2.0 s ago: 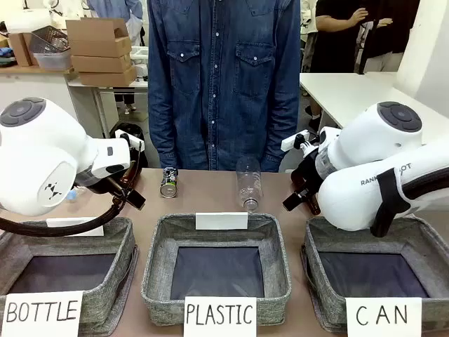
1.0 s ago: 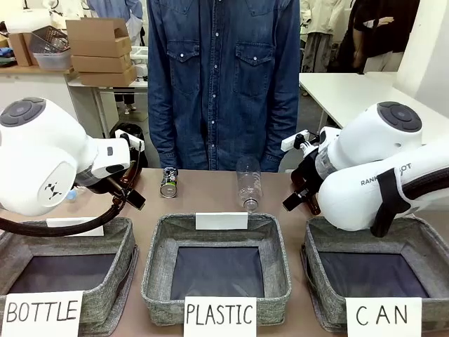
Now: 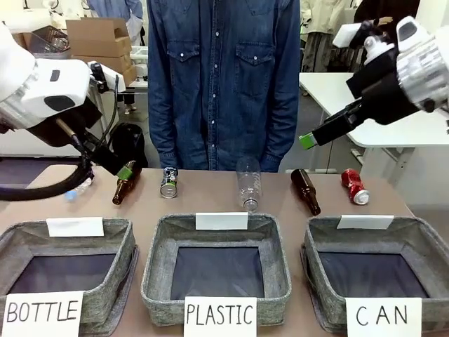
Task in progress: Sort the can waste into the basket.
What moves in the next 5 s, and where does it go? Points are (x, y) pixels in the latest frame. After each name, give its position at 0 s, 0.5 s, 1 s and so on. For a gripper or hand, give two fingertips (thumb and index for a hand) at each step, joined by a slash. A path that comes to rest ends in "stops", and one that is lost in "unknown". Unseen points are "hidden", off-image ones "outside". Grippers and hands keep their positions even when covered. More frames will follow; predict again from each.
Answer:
large clear plastic bottle: (249, 183) (249, 183) (249, 183) (249, 183) (242, 164) (214, 91) (201, 109) (204, 208) (214, 268) stops
hand on the right: outside outside outside (249, 155)/(260, 170) (232, 147)/(242, 164) (227, 69)/(217, 108) (216, 93)/(212, 105) (198, 191)/(205, 199) (201, 219)/(216, 239) (241, 185)/(249, 199) (256, 172)/(260, 183)
robot's left gripper: (126, 175)/(103, 155) (89, 149)/(102, 146) (30, 74)/(65, 101) (30, 77)/(65, 105) (32, 77)/(65, 105) (117, 95)/(125, 119) (29, 74)/(53, 106) (40, 92)/(58, 120) (24, 81)/(47, 110) (32, 89)/(52, 117) (145, 124)/(137, 146)
robot's right gripper: (326, 128)/(303, 141) (346, 128)/(340, 103) (369, 118)/(377, 75) (372, 121)/(380, 78) stops

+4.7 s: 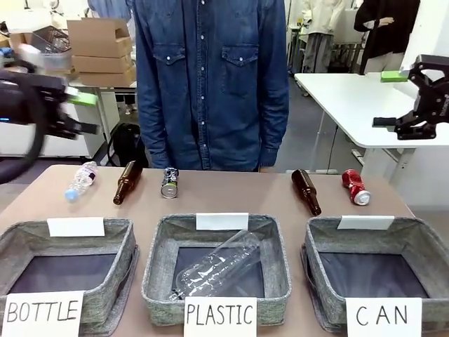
brown glass bottle: (305, 190) (305, 190) (305, 190) (305, 190) (305, 190) (279, 139) (246, 75) (208, 57) (162, 108) (116, 158) (72, 244)
black Pepsi can: (169, 183) (169, 183) (169, 183) (169, 183) (169, 183) (158, 175) (143, 165) (135, 159) hidden hidden hidden
hand on the left: outside outside outside outside outside outside outside (193, 118)/(193, 137) (158, 145)/(146, 163) (122, 172)/(100, 188) (83, 234)/(54, 255)
hand on the right: (259, 173)/(263, 183) (254, 172)/(258, 183) (261, 176)/(268, 185) (276, 183)/(289, 188) (290, 190)/(309, 190) (276, 142)/(279, 143) (254, 81)/(237, 83) (244, 60)/(219, 65) (251, 103)/(238, 110) (259, 145)/(257, 155) (262, 170)/(266, 180)
robot's left gripper: (82, 99)/(90, 125) (162, 137)/(148, 155) (182, 170)/(161, 180) (181, 186)/(157, 192) (178, 191)/(170, 193) (173, 191)/(172, 192) (178, 183)/(166, 186) (110, 162)/(101, 167) (62, 148)/(55, 150) (37, 132)/(28, 135) outside

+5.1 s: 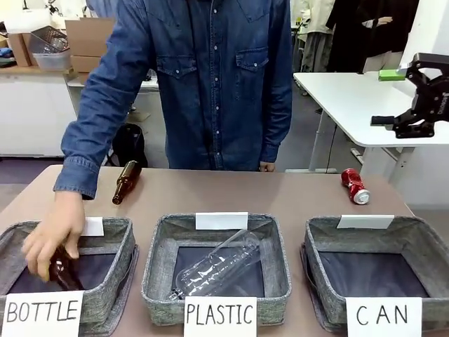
small water bottle with blue cap: hidden (81, 180) (81, 180) (81, 180) (81, 180) (81, 180) (80, 181) hidden hidden hidden (211, 52)
brown glass bottle: (64, 271) (55, 275) stops
black Pepsi can: hidden hidden (106, 147) (186, 180) (276, 227) (313, 227) (401, 229) (388, 224) (382, 242) (376, 260) (370, 278)
hand on the left: (74, 257)/(46, 280) (99, 196)/(64, 206) outside outside outside outside (94, 176)/(72, 178) outside outside outside (199, 52)/(225, 61)
robot's left gripper: outside outside (43, 136)/(34, 135) (173, 187)/(167, 175) (291, 260)/(286, 241) (310, 250)/(303, 232) (395, 249)/(385, 230) (387, 248)/(371, 215) (386, 249)/(370, 214) (354, 244)/(338, 207) (165, 162)/(141, 139)
robot's right gripper: (371, 121)/(379, 78) (371, 121)/(379, 78) (371, 121)/(379, 78) outside outside outside stops

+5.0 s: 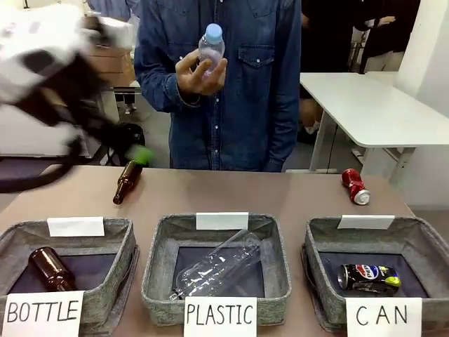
small water bottle with blue cap: (211, 52) (194, 132) (178, 210) (174, 268) stops
brown glass bottle: (126, 181) (126, 181) (126, 181) (126, 181) (126, 181) (126, 181) (126, 181) (126, 181) (146, 145) (180, 85) (213, 25)
hand on the left: (199, 52)/(225, 61) (197, 117)/(199, 131) (197, 181)/(181, 201) (205, 222)/(187, 247) (193, 171)/(187, 184) (176, 161)/(173, 171) (167, 171)/(163, 181) (167, 158)/(164, 166) (176, 121)/(180, 126) (191, 74)/(204, 77) (205, 27)/(229, 29)
robot's left gripper: (165, 162)/(141, 139) outside outside outside outside stops
robot's right gripper: outside (413, 132)/(424, 90) (354, 130)/(372, 80) (356, 132)/(372, 83) (355, 132)/(372, 83) (355, 132)/(372, 83) (351, 162)/(335, 136) (442, 163)/(398, 157) outside/(410, 159) (413, 167)/(377, 167) (375, 176)/(346, 172)

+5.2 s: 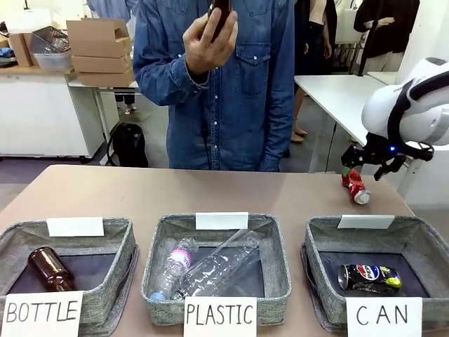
brown glass bottle: (220, 12) (213, 18) (88, 217) (87, 252) (85, 266) stops
black Pepsi can: (370, 278) (370, 278) (370, 278) (370, 278) (370, 278) (370, 278) (370, 278) (370, 278) (370, 278) (372, 284) (375, 291)
crushed red can: (355, 187) (355, 187) (356, 187) (357, 187) (357, 186) (358, 184) (362, 184) (380, 193) (398, 202) (390, 231) (377, 266)
hand on the left: (208, 15)/(234, 13) (201, 23)/(227, 24) (102, 201)/(81, 224) (102, 225)/(95, 254) outside outside outside outside outside outside outside
robot's right gripper: (374, 179)/(345, 174) (376, 184)/(347, 179) (369, 189)/(342, 184) (357, 189)/(347, 187) (353, 188)/(352, 188) (358, 188)/(347, 188) (361, 179)/(350, 179) (376, 194)/(371, 199) (389, 202)/(390, 212) (392, 201)/(393, 218) (392, 200)/(392, 220)

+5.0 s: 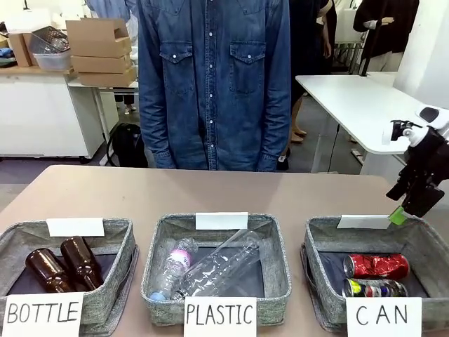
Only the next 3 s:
robot's right gripper: (392, 200)/(392, 220) (390, 200)/(390, 220) (367, 183)/(362, 175) (376, 118)/(402, 81) (372, 120)/(397, 82) stops

